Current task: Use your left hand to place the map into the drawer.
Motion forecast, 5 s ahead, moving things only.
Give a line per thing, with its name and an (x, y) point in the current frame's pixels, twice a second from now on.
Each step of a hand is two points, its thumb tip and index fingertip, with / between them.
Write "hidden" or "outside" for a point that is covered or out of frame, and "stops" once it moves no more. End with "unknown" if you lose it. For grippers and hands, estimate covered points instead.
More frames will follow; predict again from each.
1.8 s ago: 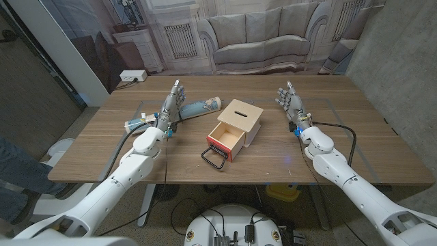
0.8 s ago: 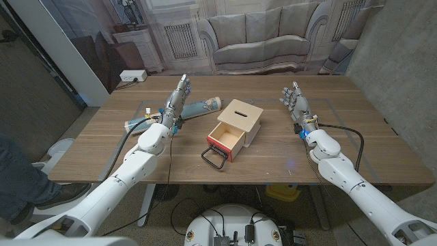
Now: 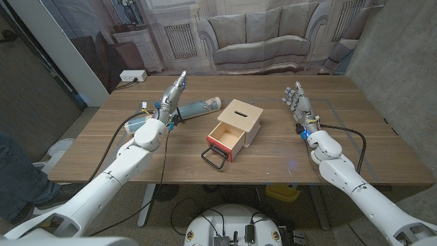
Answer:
left robot hand: (184, 72)/(185, 77) (184, 71)/(182, 76) (186, 72)/(180, 74) (188, 74)/(179, 73) (190, 76)/(179, 73) (192, 78)/(179, 73) (192, 81)/(177, 74) (193, 83)/(175, 74) (193, 85)/(175, 74) (191, 87)/(173, 76) (190, 90)/(171, 77)

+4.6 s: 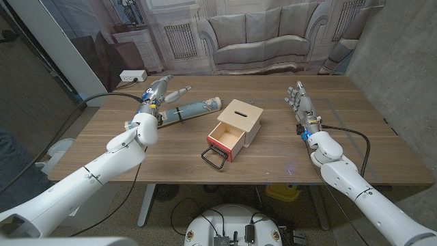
left robot hand: (190, 87)/(172, 76) (190, 91)/(171, 78) (190, 94)/(171, 79) (190, 98)/(170, 81) (190, 100)/(171, 84) (190, 103)/(173, 86) (191, 106)/(174, 88) (194, 109)/(177, 90) (196, 112)/(180, 91) (196, 115)/(181, 93) (196, 117)/(182, 95)

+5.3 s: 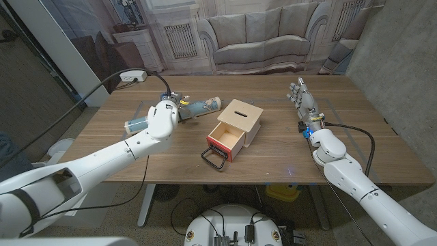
robot's left hand: (186, 108) (185, 107) (185, 108) (184, 109) (184, 109) (185, 110) (186, 112) (187, 113) (188, 115) (189, 117) (188, 119)

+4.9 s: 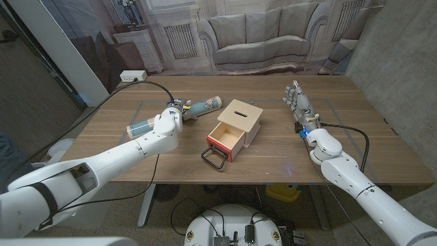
rolled-up blue map: (175, 117) (174, 117) (174, 118) (173, 119) (171, 119) (169, 117) (168, 114) (169, 110) (169, 104) (172, 97) (173, 91)
left robot hand: (197, 118)/(186, 103) (196, 119)/(186, 103) (195, 119)/(186, 103) (195, 119)/(186, 103) (193, 120)/(185, 103) (191, 119)/(183, 101) (190, 115)/(182, 99) (190, 111)/(181, 94) (190, 105)/(181, 89) (191, 98)/(182, 81) (192, 91)/(184, 75)

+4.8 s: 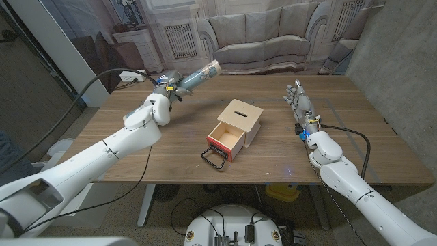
rolled-up blue map: (173, 93) (174, 88) (175, 83) (178, 77) (183, 72) (187, 68) (191, 65) (195, 62) (199, 58) (201, 57) (204, 55)
left robot hand: (192, 94)/(184, 77) (192, 88)/(184, 72) (193, 82)/(184, 66) (195, 76)/(185, 60) (197, 73)/(187, 56) (198, 70)/(190, 52) (200, 70)/(193, 51) (203, 70)/(197, 50) (205, 68)/(200, 48) (209, 69)/(202, 48) (212, 69)/(204, 48)

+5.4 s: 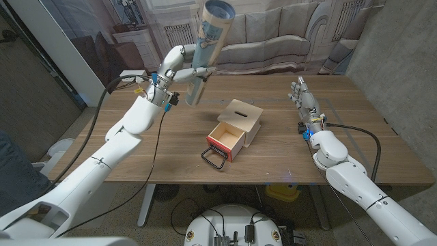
rolled-up blue map: (206, 53) (209, 54) (211, 56) (213, 57) (215, 58) (217, 59) (216, 60) (216, 62) (216, 66) stops
left robot hand: (214, 69)/(206, 48) (218, 71)/(209, 50) (221, 73)/(212, 52) (222, 74)/(216, 54) (222, 72)/(220, 54) (225, 71)/(223, 54) (225, 73)/(223, 56) (225, 74)/(223, 58) (225, 76)/(223, 61) (226, 78)/(224, 64) (227, 79)/(225, 65)
right robot hand: (300, 77)/(293, 83) (300, 76)/(293, 83) (300, 75)/(294, 82) (300, 75)/(293, 82) (299, 75)/(292, 82) (298, 75)/(292, 82) (297, 73)/(290, 80) (296, 71)/(289, 78) stops

